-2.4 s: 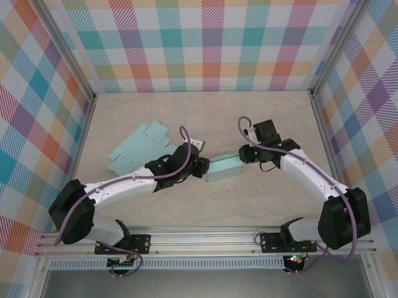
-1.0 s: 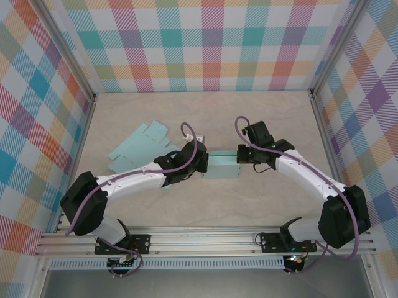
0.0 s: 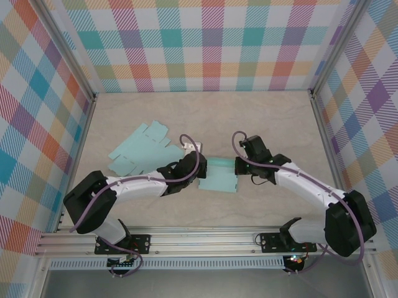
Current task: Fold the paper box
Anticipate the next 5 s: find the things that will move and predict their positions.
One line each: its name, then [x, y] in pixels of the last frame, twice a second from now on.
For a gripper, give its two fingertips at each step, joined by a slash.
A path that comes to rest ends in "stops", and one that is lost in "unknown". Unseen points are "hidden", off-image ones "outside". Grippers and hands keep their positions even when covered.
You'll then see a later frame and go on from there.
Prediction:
folded light blue paper box: [218, 174] [224, 169] [228, 159] [228, 155] [227, 157] stops
robot's left gripper: [201, 161]/[202, 161] [205, 156]/[205, 156] [212, 145]/[212, 145] [213, 144]/[213, 144] [209, 148]/[217, 150] [200, 147]/[221, 151] [192, 145]/[212, 142] [198, 151]/[213, 148] [201, 153]/[213, 149] stops
robot's right gripper: [237, 165]/[238, 165] [241, 159]/[241, 159] [246, 148]/[247, 148] [247, 151]/[247, 151] [245, 151]/[245, 151] [241, 152]/[242, 152] [241, 152]/[242, 152] [242, 153]/[243, 153] [240, 157]/[247, 155] [241, 152]/[255, 151] [237, 148]/[251, 150]

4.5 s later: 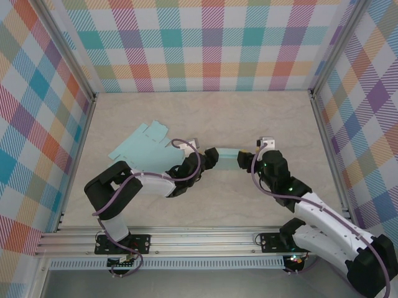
robot's left gripper: [201, 153]/[213, 150] [202, 154]/[213, 151] [205, 153]/[212, 151] [205, 153]/[210, 151] [205, 153]/[210, 151] [205, 152]/[209, 152] [204, 153]/[212, 153] [194, 145]/[209, 145] [208, 138]/[219, 153] [222, 141]/[226, 159] [220, 147]/[222, 162]
robot's right gripper: [241, 152]/[255, 151] [237, 148]/[251, 150] [240, 153]/[247, 156] [242, 153]/[243, 153] [242, 153]/[243, 153] [243, 153]/[243, 153] [244, 152]/[244, 153] [242, 151]/[247, 153] [241, 143]/[258, 151] [249, 149]/[267, 157] [250, 149]/[269, 158]

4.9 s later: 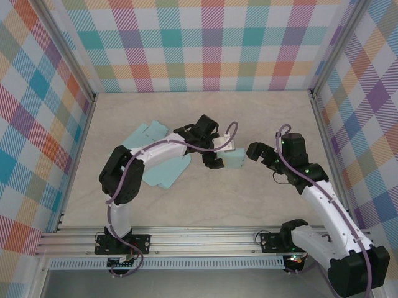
folded light blue paper box: [226, 158] [233, 151] [242, 144] [249, 141] stops
robot's left gripper: [220, 146]/[223, 163] [220, 149]/[221, 157] [236, 137]/[237, 146] [246, 135]/[246, 147] [243, 142]/[243, 163] [197, 133]/[216, 148] [134, 152]/[158, 146] [130, 174]/[151, 164] [132, 176]/[153, 166] stops
robot's right gripper: [250, 150]/[268, 158] [252, 150]/[270, 159] [264, 149]/[283, 158] [273, 151]/[293, 160] [273, 151]/[292, 160] [265, 148]/[283, 156] [233, 153]/[251, 158] [196, 149]/[210, 148] [187, 156]/[197, 155] [184, 155]/[191, 155] [183, 155]/[186, 155]

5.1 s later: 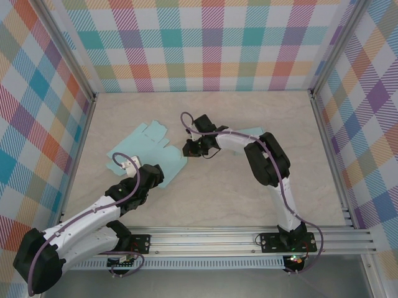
light blue die-cut box sheet: [147, 154] [157, 150] [169, 155] [170, 155] [172, 155] [171, 155] [169, 157] [179, 166] [185, 166] [187, 167] [192, 155]
robot's left gripper: [133, 178]/[154, 169] [133, 173]/[152, 163] [119, 160]/[134, 147] [130, 145]/[142, 137] [137, 144]/[145, 137] [142, 142]/[144, 140] [147, 131]/[147, 131] [168, 130]/[168, 130] [174, 131]/[174, 131] [174, 131]/[175, 131] [161, 102]/[170, 116]
robot's right gripper: [184, 155]/[185, 155] [192, 152]/[192, 151] [202, 162]/[202, 162] [205, 163]/[205, 163] [205, 163]/[205, 163] [204, 163]/[204, 163] [204, 163]/[212, 163] [216, 147]/[230, 144] [216, 148]/[226, 143] [214, 143]/[215, 143] [215, 137]/[215, 137]

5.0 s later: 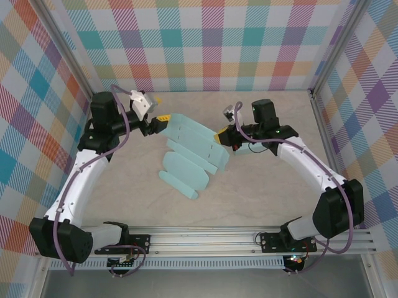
light blue die-cut box sheet: [192, 155] [194, 158] [196, 159] [197, 160] [200, 162] [204, 165] stops
robot's left gripper: [161, 102]/[170, 116] [178, 111]/[181, 127] [186, 116]/[186, 127] [183, 121]/[183, 126] [184, 135]/[184, 135] [187, 140]/[187, 140] [189, 140]/[189, 140] [189, 147]/[189, 147] stops
robot's right gripper: [215, 137]/[215, 137] [217, 138]/[217, 138] [215, 138]/[215, 138] [216, 138]/[216, 137] [217, 140]/[221, 135] [235, 128]/[244, 126] [243, 135]/[250, 137] [237, 129]/[245, 132] [223, 130]/[233, 133] [213, 136]/[222, 140] [212, 138]/[217, 141]

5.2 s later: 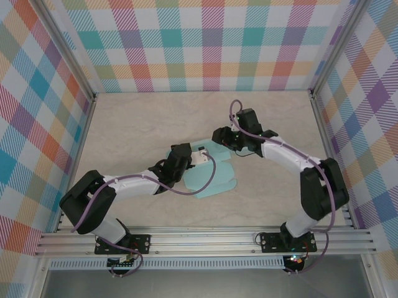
light blue die-cut box sheet: [206, 166] [211, 165] [213, 164] [214, 163] [215, 163] [212, 165] [209, 167] [209, 168] [210, 169] [213, 166] [218, 162]
robot's left gripper: [189, 145]/[189, 145] [189, 144]/[189, 144] [191, 144]/[191, 145] [190, 145]/[191, 145] [191, 144]/[191, 144] [192, 147]/[192, 147] [191, 149]/[191, 150] [193, 147]/[193, 147] [193, 147]/[193, 147] [196, 143]/[196, 143] [200, 139]/[200, 139]
robot's right gripper: [212, 138]/[219, 142] [232, 151]/[239, 153] [231, 154]/[240, 156] [229, 150]/[239, 152] [227, 149]/[234, 151] [222, 146]/[228, 149] [222, 150]/[227, 154] [246, 152]/[250, 155] [246, 154]/[248, 156] [243, 142]/[245, 143] [259, 139]/[263, 141]

